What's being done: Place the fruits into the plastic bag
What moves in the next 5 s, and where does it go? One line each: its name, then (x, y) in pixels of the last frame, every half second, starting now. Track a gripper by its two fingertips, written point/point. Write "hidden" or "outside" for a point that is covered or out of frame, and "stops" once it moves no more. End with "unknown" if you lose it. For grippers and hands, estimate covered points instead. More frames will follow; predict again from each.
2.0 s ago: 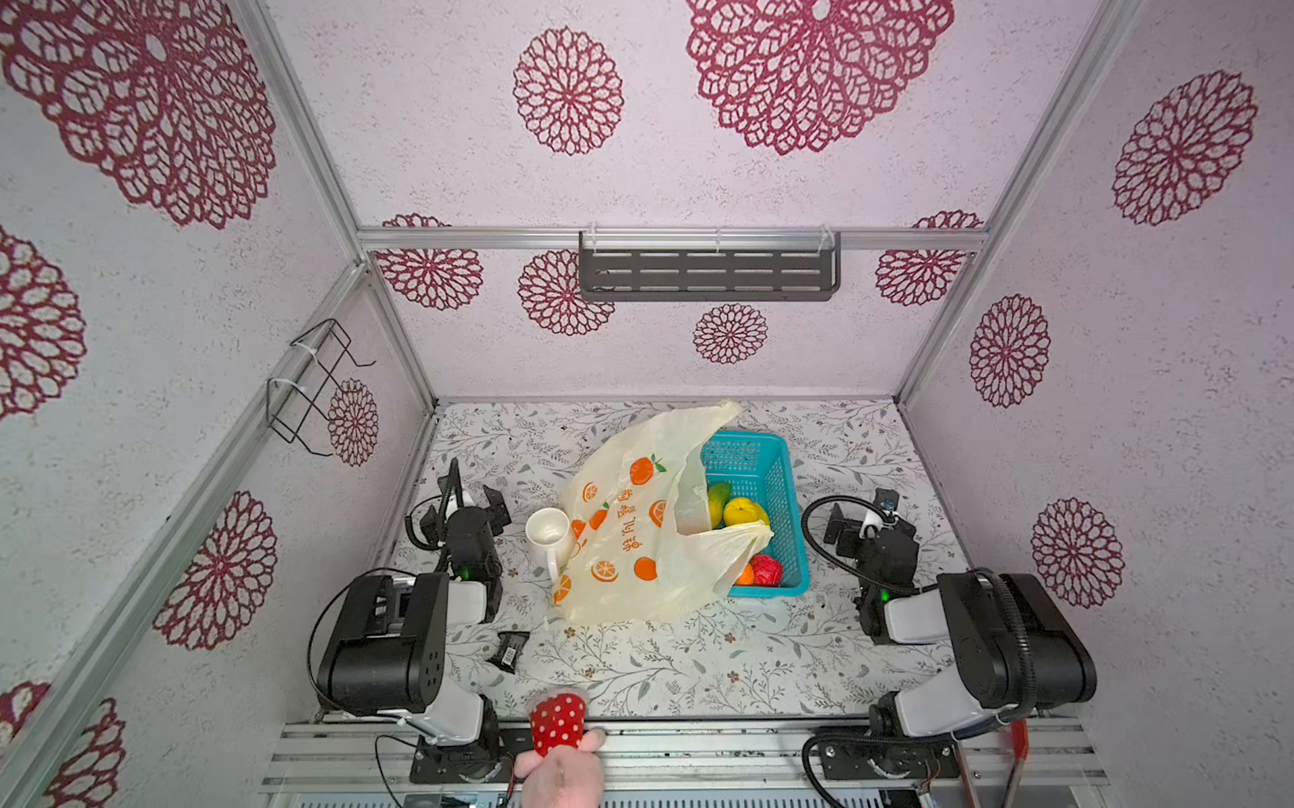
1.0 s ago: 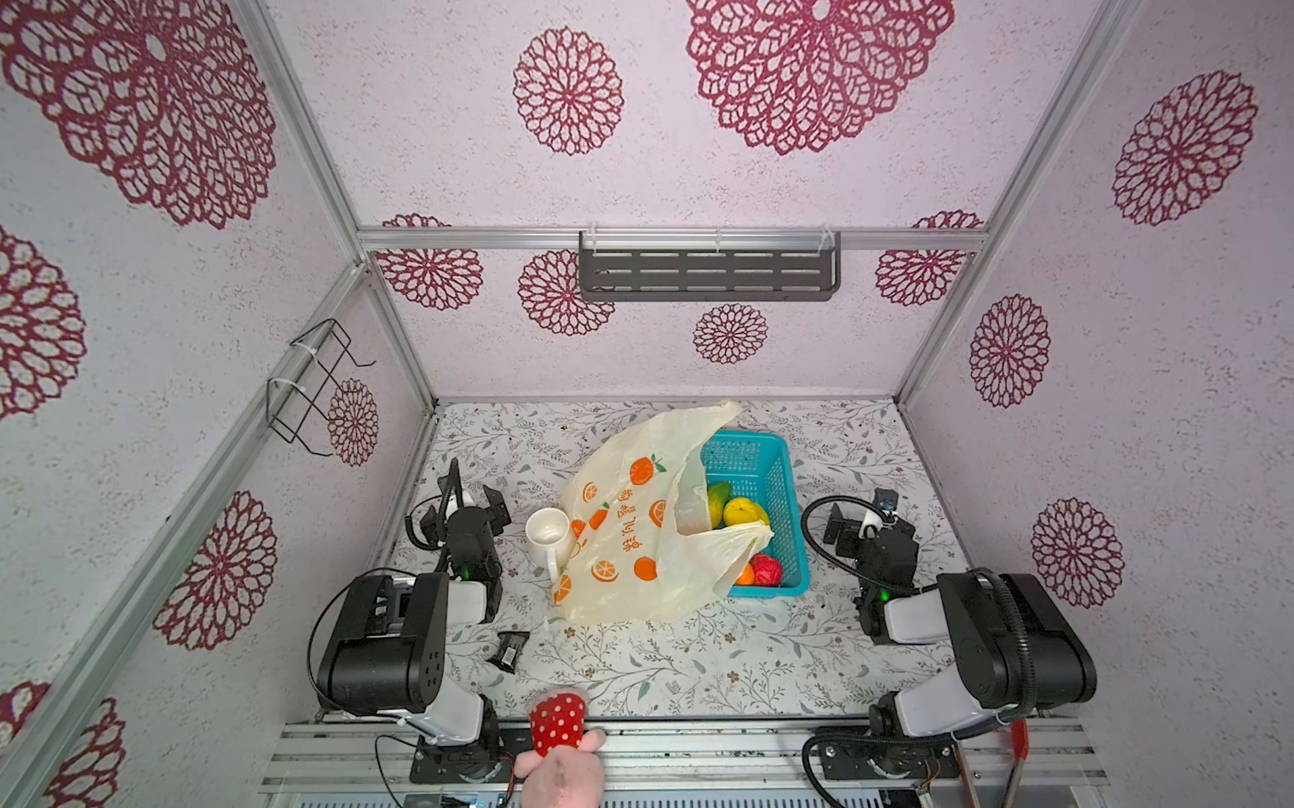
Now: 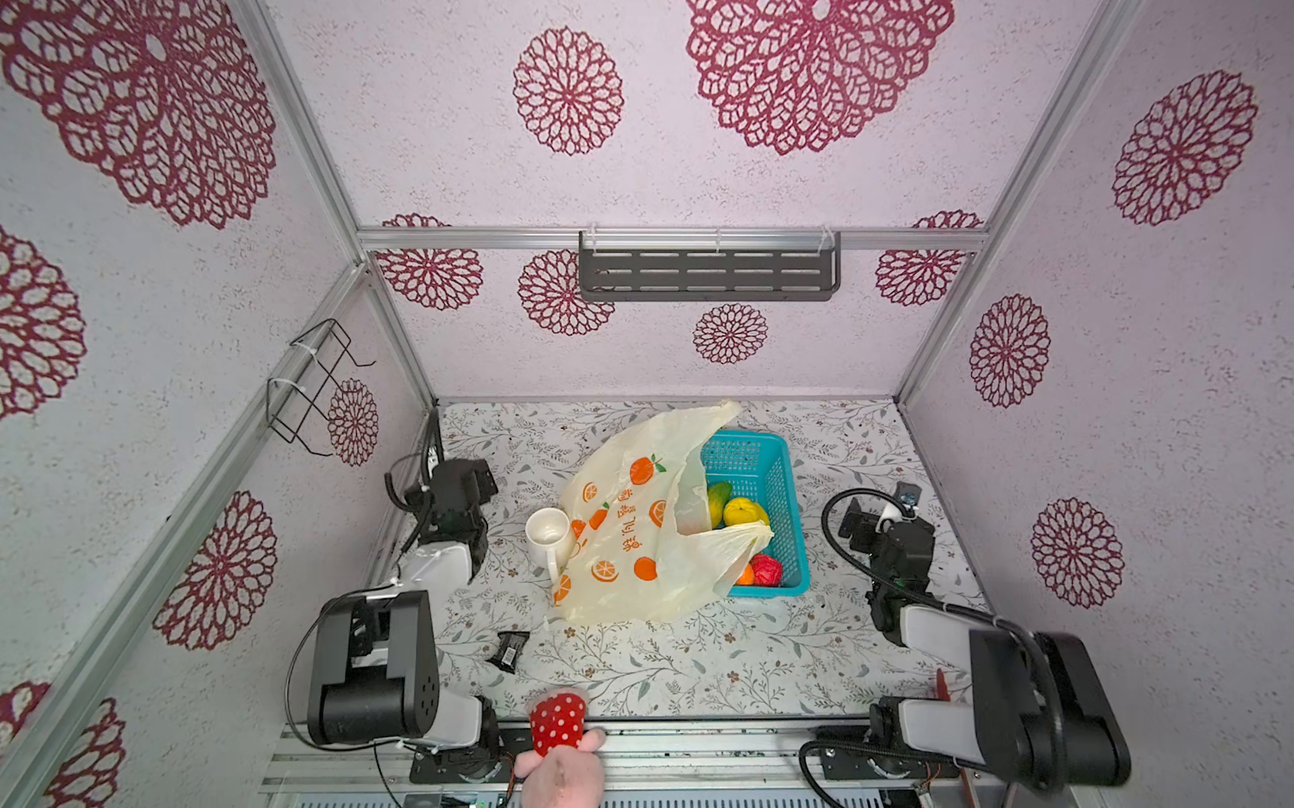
orange: (740, 572) (740, 572) (740, 572) (740, 572) (740, 572) (740, 572) hidden (722, 543) (642, 522) hidden hidden
robot's left gripper: (420, 485)/(470, 465) (571, 461)/(620, 447) (648, 487)/(695, 489) (667, 512)/(669, 513) (654, 495)/(656, 495) (633, 496)/(635, 496) (624, 489)/(625, 489) (619, 491)/(620, 491) (608, 494)/(609, 494) (589, 499)/(590, 499) (573, 501)/(574, 501)
robot's right gripper: (855, 500)/(907, 513) (838, 449)/(889, 460) (808, 463)/(859, 469) (811, 467)/(863, 473) (749, 502)/(792, 496) (719, 569)/(753, 561) (728, 574)/(746, 570) (734, 512)/(753, 509) (641, 505)/(654, 498) (599, 548)/(621, 532) (623, 521)/(653, 502)

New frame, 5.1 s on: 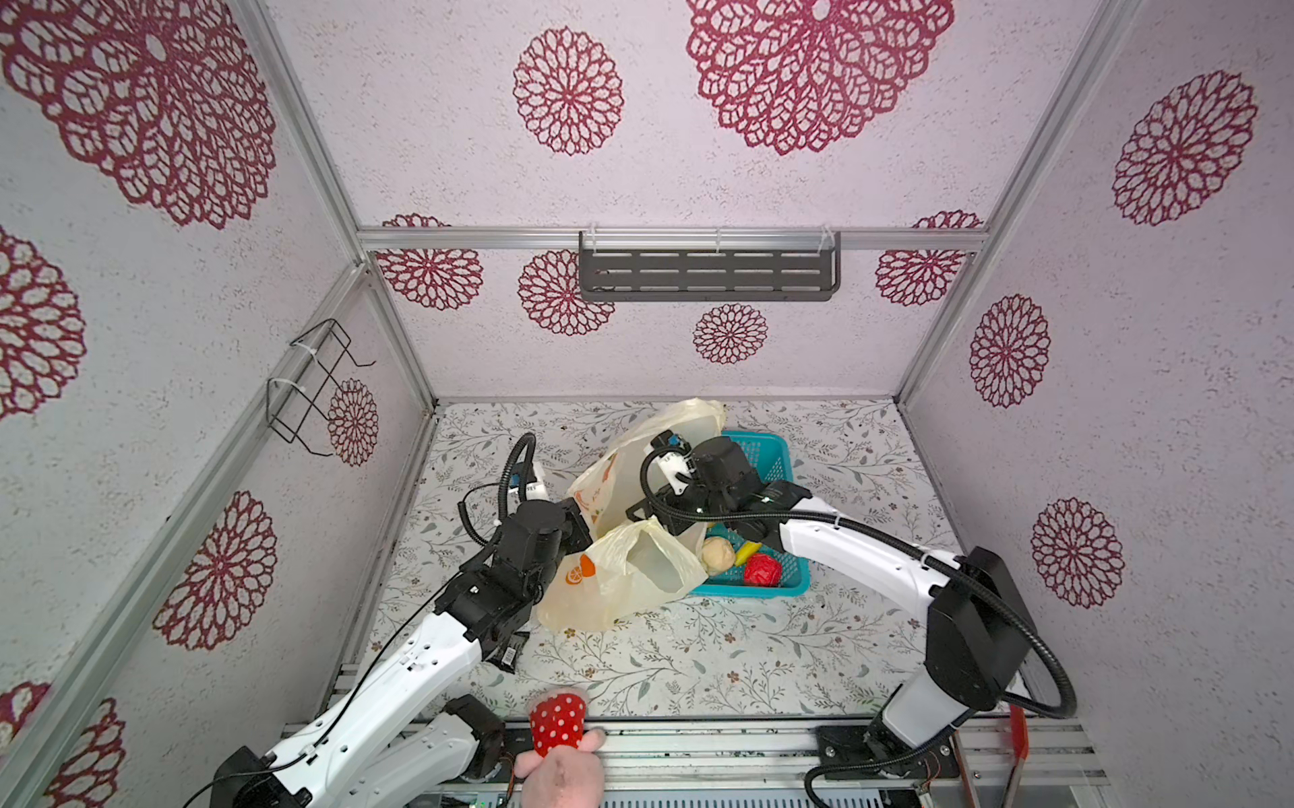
beige round fruit: (716, 553) (716, 553) (715, 553) (713, 553) (712, 552) (713, 537) (700, 487) (639, 513) hidden hidden hidden
robot's right gripper: (629, 513)/(660, 494) (731, 481)/(768, 478) (709, 541)/(745, 538) (695, 554)/(733, 548) (698, 555)/(724, 551) (712, 532)/(737, 529) (695, 485)/(719, 479) (619, 517)/(640, 506) (620, 529)/(652, 514) (627, 505)/(663, 488) (699, 471)/(742, 469)

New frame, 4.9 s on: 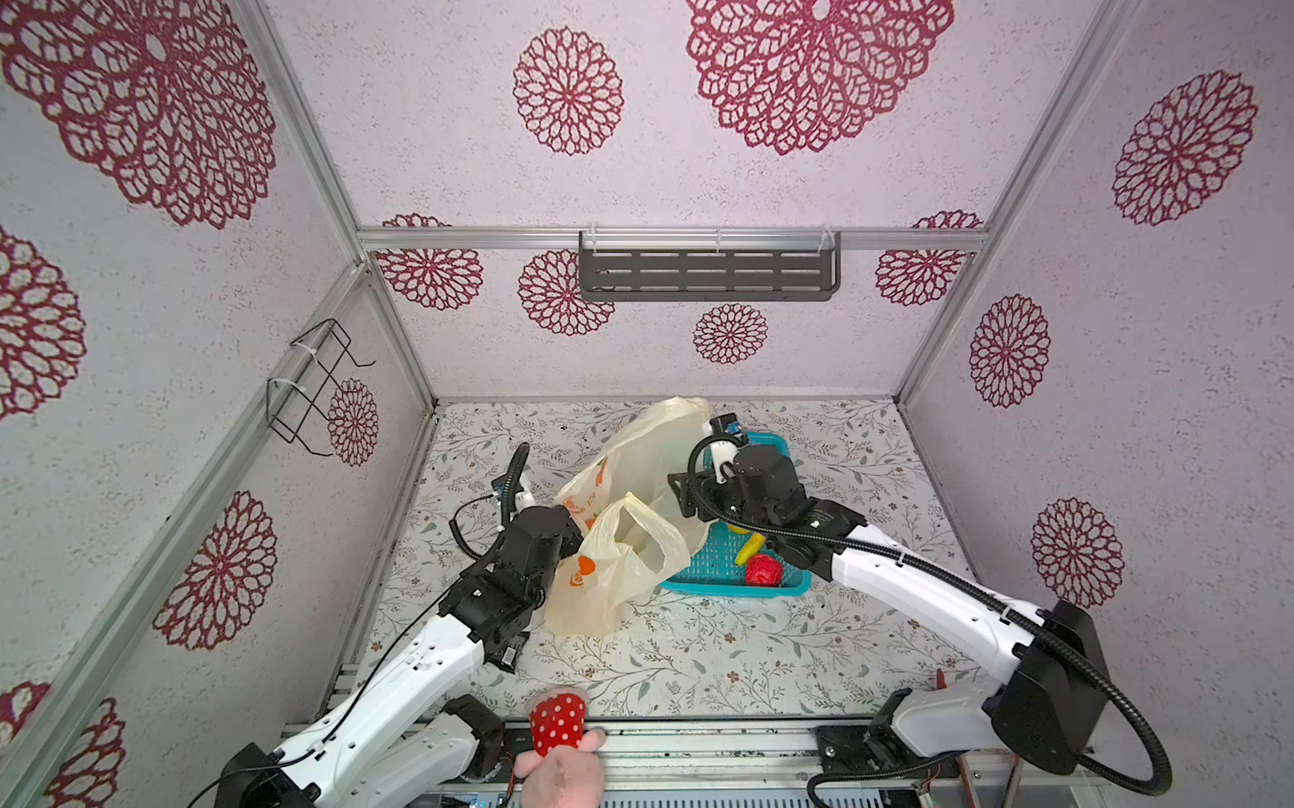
yellow round fruit: (740, 515) (740, 515) (740, 515) (740, 515) (740, 513) (704, 479) (643, 505) (633, 519) (633, 517) (627, 522) (614, 525)
robot's right gripper: (671, 477)/(712, 466) (753, 491)/(792, 504) (725, 498)/(765, 503) (723, 516)/(757, 518) (729, 510)/(754, 512) (705, 474)/(724, 470) (633, 515)/(650, 508) (626, 523)/(645, 518) (628, 522)/(649, 516) (628, 517)/(657, 508) (649, 493)/(682, 481)

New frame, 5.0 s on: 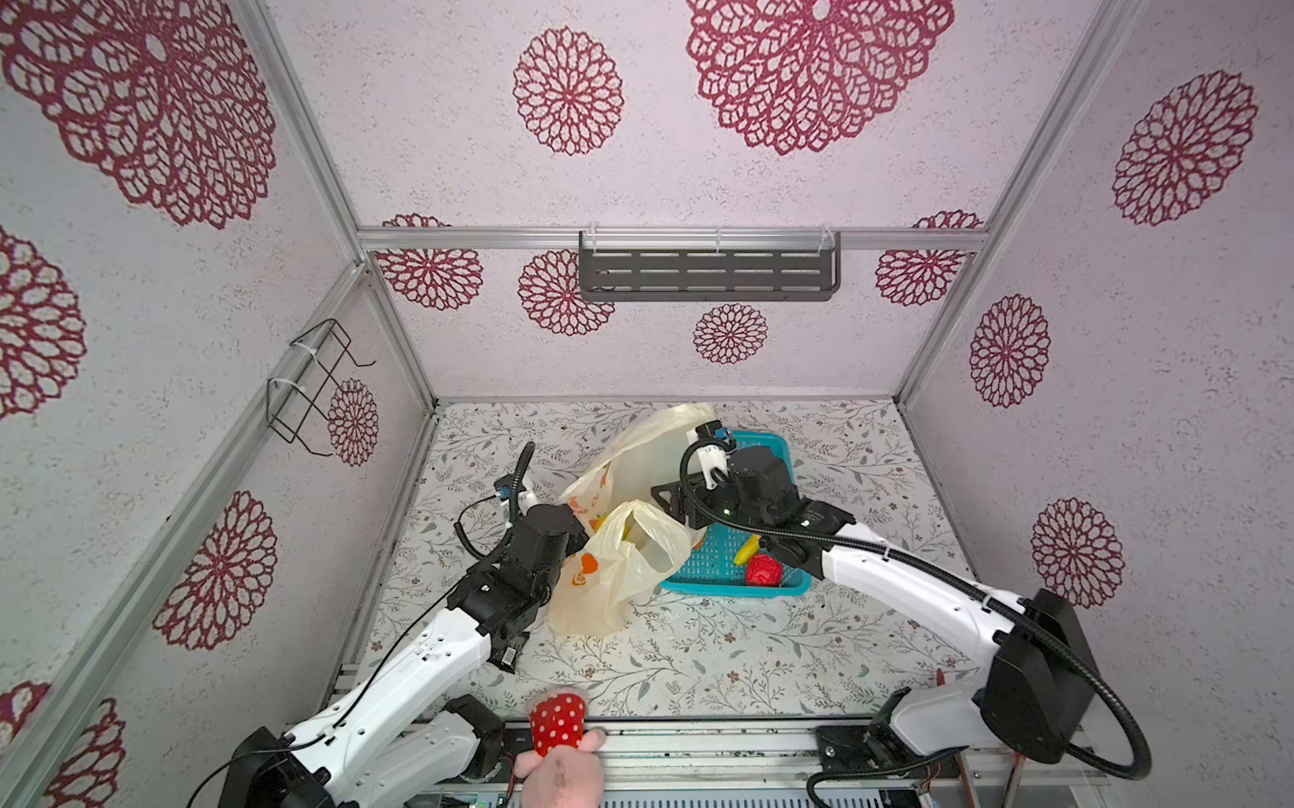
orange: (692, 537) hidden (692, 537) hidden hidden (697, 530) (723, 474) (665, 488) (641, 511) (636, 518) (633, 529)
robot's right gripper: (654, 490)/(688, 479) (759, 477)/(799, 490) (689, 514)/(721, 519) (676, 524)/(705, 529) (678, 526)/(699, 530) (689, 523)/(709, 527) (726, 468)/(747, 472) (660, 489)/(679, 486) (636, 513)/(661, 508) (636, 510)/(668, 504) (661, 482)/(695, 476)

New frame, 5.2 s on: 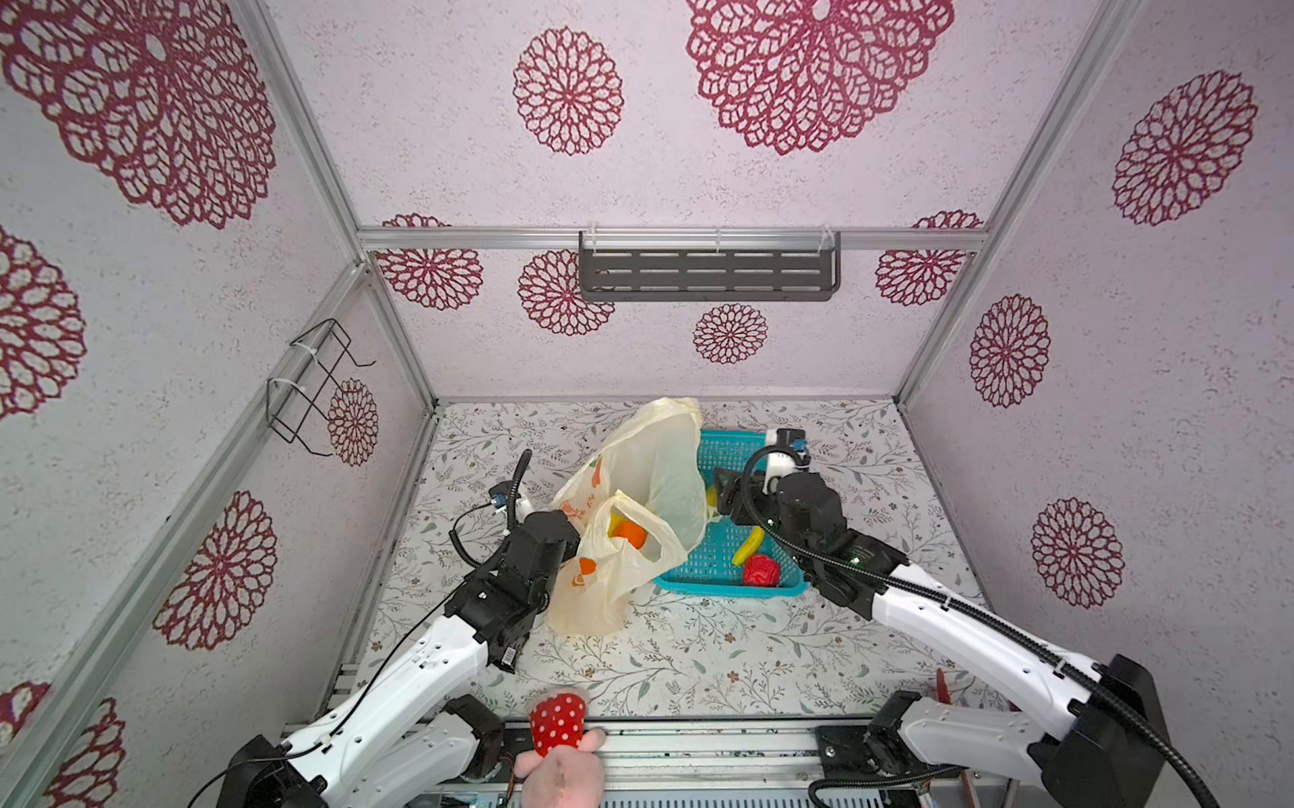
red apple: (760, 572) (760, 572) (757, 572) (751, 564) (718, 535) (657, 507) (643, 525) hidden hidden hidden hidden
robot's right gripper: (716, 470)/(755, 473) (743, 522)/(784, 528) (737, 557)/(778, 557) (735, 564)/(761, 563) (710, 496)/(736, 496) (635, 493)/(658, 488) (627, 514)/(660, 506) (637, 472)/(675, 462) (736, 453)/(773, 464) (734, 522)/(768, 531) (733, 535)/(760, 542)

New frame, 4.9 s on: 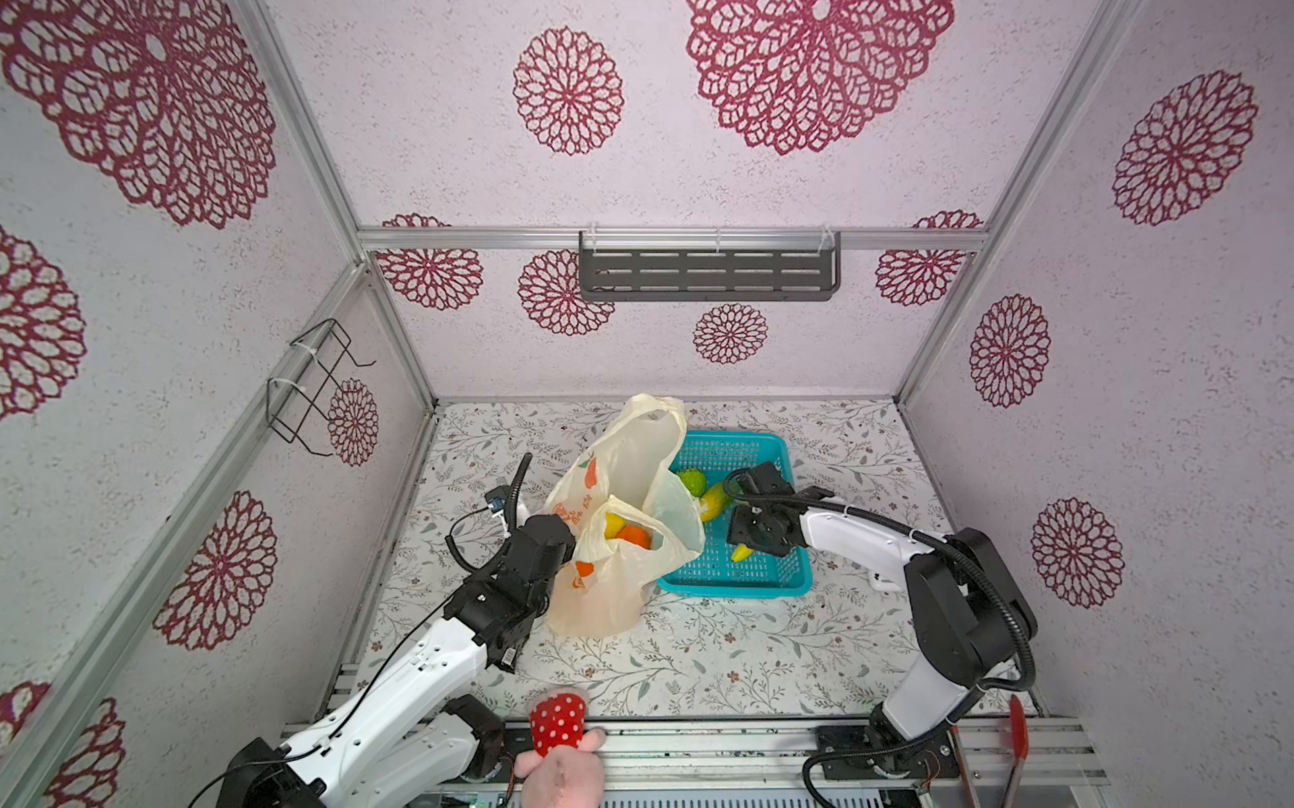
banana: (756, 531) (749, 517) (732, 468) (718, 465) (704, 461) (638, 484) (624, 500) (624, 515) (623, 529) stops
green-yellow mango: (714, 501) (713, 510) (711, 530) (710, 531) (710, 531) hidden hidden hidden (710, 531) stops
robot's right gripper: (733, 532)/(763, 541) (739, 536)/(748, 539) (724, 490)/(732, 491) (729, 500)/(738, 500) (703, 497)/(712, 495) (651, 513)/(661, 509) (638, 520)/(667, 509) (722, 463)/(753, 464) (707, 507)/(740, 513) (701, 533)/(730, 538) (709, 534)/(725, 537)

